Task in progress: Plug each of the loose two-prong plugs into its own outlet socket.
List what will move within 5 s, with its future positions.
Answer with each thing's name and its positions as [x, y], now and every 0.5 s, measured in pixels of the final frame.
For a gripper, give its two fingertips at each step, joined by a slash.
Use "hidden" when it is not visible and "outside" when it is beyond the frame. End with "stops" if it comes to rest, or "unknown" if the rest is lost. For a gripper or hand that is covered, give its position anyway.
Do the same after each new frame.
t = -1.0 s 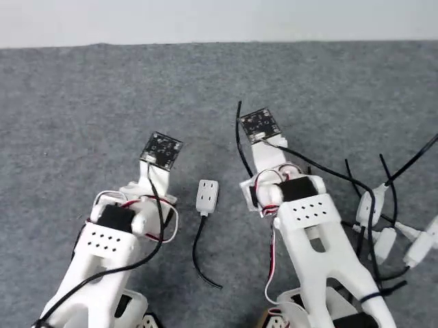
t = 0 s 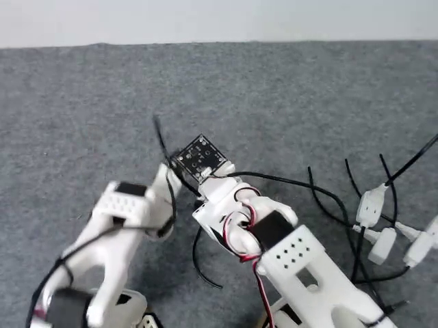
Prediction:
white two-prong plug with black cord: [203, 195] hidden hidden hidden hidden hidden hidden [203, 200] [195, 200] [207, 187] [236, 169]
white outlet socket with black cord: [207, 198] [207, 198] [207, 198] [207, 198] [206, 198] [206, 197] [206, 198] [206, 198] [204, 197] [220, 188] [276, 186]
left gripper: [164, 198]/[174, 204] [153, 216]/[162, 221] [137, 220]/[147, 224] [137, 220]/[147, 224] [137, 220]/[147, 224] [137, 220]/[147, 224] [133, 218]/[143, 222] [129, 217]/[139, 220] [120, 214]/[131, 217] stops
right gripper: [210, 208]/[218, 200] [213, 200]/[220, 192] [209, 197]/[217, 189] [206, 201]/[213, 194] [204, 203]/[212, 195] [203, 204]/[210, 196] [201, 204]/[210, 199] [199, 204]/[210, 202] [194, 202]/[206, 203] [209, 191]/[220, 190] [268, 182]/[279, 182]

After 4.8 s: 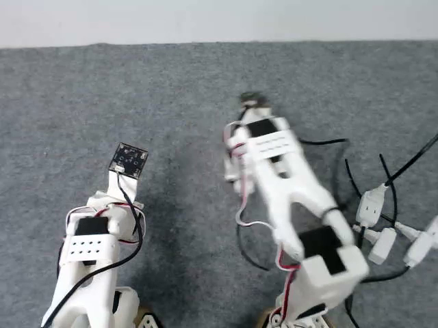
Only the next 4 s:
white two-prong plug with black cord: [236, 169] hidden hidden [323, 179] stops
white outlet socket with black cord: [246, 180] [321, 196] [348, 199] [344, 196] stops
white outlet socket and plug pair with black cords: [371, 206] hidden hidden [388, 204] stops
left gripper: [121, 213]/[131, 216] [121, 213]/[131, 215] [117, 219]/[127, 221] [113, 231]/[124, 234] [115, 243]/[125, 245] [117, 249]/[127, 251] stops
right gripper: [238, 178]/[249, 176] [313, 189]/[323, 192] [341, 188]/[354, 196] [332, 193]/[348, 200] [309, 213]/[325, 216] [298, 232]/[313, 233] [301, 242]/[314, 242] [305, 247]/[317, 247] [309, 252]/[319, 252]

